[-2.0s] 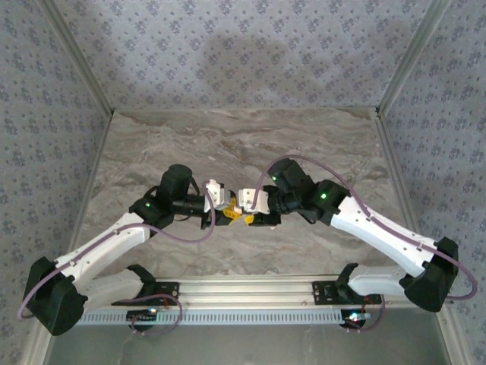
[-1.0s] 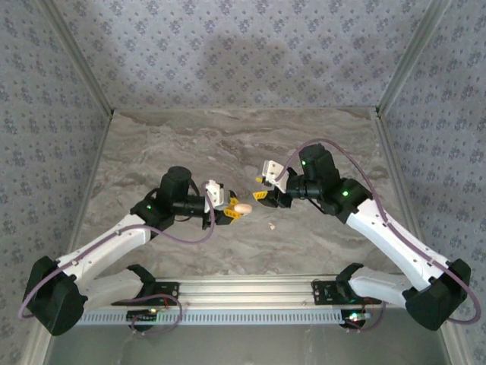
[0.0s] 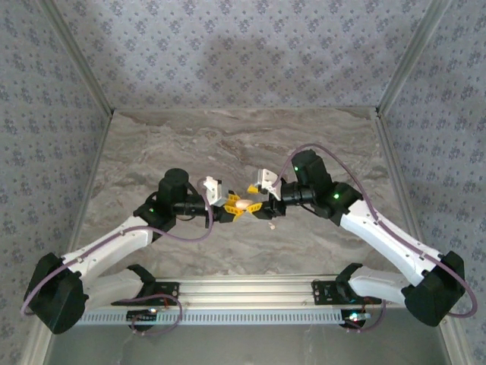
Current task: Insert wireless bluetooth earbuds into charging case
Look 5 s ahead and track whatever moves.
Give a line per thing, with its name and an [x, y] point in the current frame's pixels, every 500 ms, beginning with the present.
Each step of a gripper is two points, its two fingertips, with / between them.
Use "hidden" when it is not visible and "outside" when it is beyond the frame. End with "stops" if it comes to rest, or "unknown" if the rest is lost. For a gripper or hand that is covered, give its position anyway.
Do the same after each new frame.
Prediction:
pink earbud charging case: [244, 204] [244, 202] [242, 202] [239, 201] [237, 201] [235, 199] [233, 198] stops
robot's left gripper: [243, 206]/[243, 211] [243, 205]/[243, 211] [243, 207]/[243, 213] [242, 207]/[243, 213] [237, 205]/[238, 210] [233, 202]/[234, 207] stops
robot's right gripper: [247, 207]/[249, 191] [248, 202]/[250, 187] [248, 199]/[250, 183] [249, 195]/[253, 180] [264, 193]/[273, 189] [266, 227]/[277, 229] [262, 228]/[274, 231] [264, 213]/[275, 216] [254, 221]/[266, 224] [257, 229]/[268, 231] [264, 223]/[275, 226]

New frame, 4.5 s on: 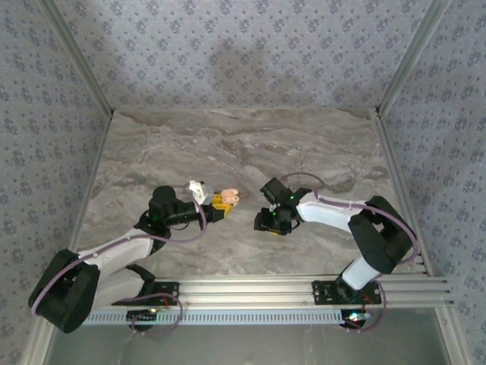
pink earbud charging case: [230, 196] [230, 196] [229, 196] [228, 196] [228, 196] [228, 196] [236, 200] [246, 202] stops
robot's left gripper: [229, 201]/[231, 206] [229, 202]/[230, 206] [228, 202]/[230, 206] [227, 201]/[229, 206] [227, 201]/[229, 205] [227, 201]/[229, 206] [235, 206]/[236, 210] [244, 207]/[245, 212] [246, 204]/[248, 209] stops
robot's right gripper: [258, 229]/[270, 231] [264, 223]/[275, 226] [271, 217]/[283, 219] [267, 219]/[278, 221] [269, 220]/[277, 221] [270, 218]/[275, 218] [270, 207]/[276, 207] [270, 196]/[275, 196] [258, 194]/[264, 192] [252, 191]/[258, 189] [256, 191]/[262, 189]

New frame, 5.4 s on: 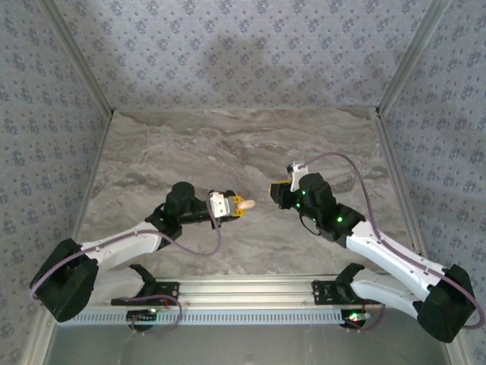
pink earbud charging case: [246, 205] [243, 202] [241, 203] [240, 203] [239, 203] [239, 201] [238, 201] [236, 204] stops
robot's left gripper: [244, 203]/[245, 209] [240, 202]/[242, 207] [238, 203]/[239, 208] [237, 205]/[239, 210] [236, 204]/[238, 209] [236, 202]/[238, 207] [237, 203]/[238, 208] [234, 208]/[235, 214] stops
robot's right gripper: [272, 184]/[277, 183] [278, 200]/[283, 200] [277, 223]/[283, 223] [277, 227]/[289, 227] [252, 209]/[261, 205] [244, 203]/[256, 198] [245, 191]/[257, 186] [275, 203]/[287, 205] [282, 227]/[295, 230] [279, 222]/[290, 225] [278, 227]/[288, 229]

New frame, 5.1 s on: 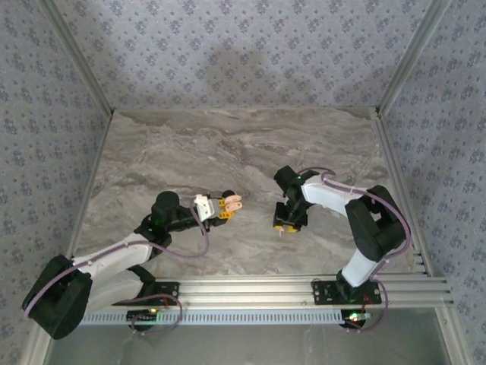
pink earbud charging case: [233, 203] [233, 203] [233, 201] [232, 198] [231, 196] [229, 193] stops
robot's left gripper: [231, 206]/[233, 211] [231, 205]/[233, 211] [231, 204]/[233, 210] [231, 202]/[232, 207] [230, 199]/[232, 204] [229, 196]/[231, 201] stops
robot's right gripper: [278, 228]/[288, 230] [279, 229]/[286, 230] [278, 220]/[283, 222] [268, 187]/[273, 187] [242, 180]/[246, 180] [231, 187]/[235, 186] [228, 189]/[232, 188] [227, 190]/[231, 189] [225, 190]/[230, 189] [226, 192]/[231, 191] [226, 194]/[231, 193]

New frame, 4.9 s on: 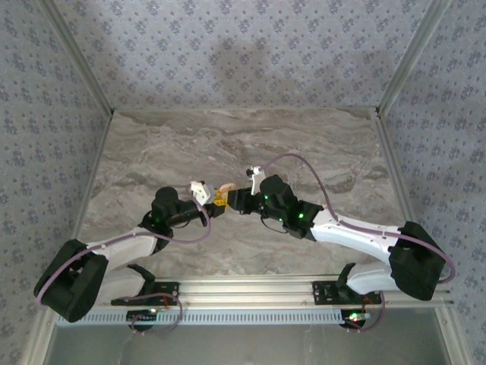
robot's right gripper: [226, 194]/[231, 193] [224, 194]/[231, 192] [223, 194]/[234, 191] [228, 190]/[237, 188] [229, 191]/[233, 190] [228, 194]/[231, 193] [235, 189]/[240, 188] [268, 188]/[276, 189] [316, 193]/[327, 197] [314, 189]/[325, 192] [314, 195]/[326, 198]

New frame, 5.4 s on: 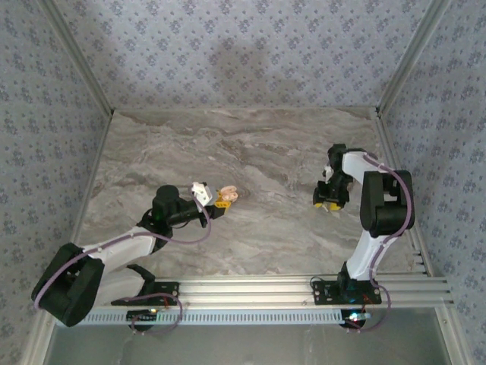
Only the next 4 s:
pink earbud charging case: [229, 194] [229, 193] [229, 193] [229, 193] [231, 192] [236, 192] [239, 190] stops
pink wireless earbud: [226, 198] [226, 197] [226, 197] [226, 196] [228, 196] [233, 196] [236, 195] stops
robot's left gripper: [227, 198]/[230, 202] [227, 197]/[229, 202] [227, 198]/[229, 202] [228, 196]/[230, 201] [228, 196]/[230, 201] [236, 197]/[238, 202] [237, 194]/[239, 199] stops
robot's right gripper: [318, 206]/[330, 208] [324, 195]/[336, 197] [320, 204]/[331, 203] [321, 206]/[329, 206] [321, 203]/[327, 203] [289, 181]/[294, 182] [255, 177]/[259, 177] [250, 182]/[254, 181] [247, 184]/[251, 184]

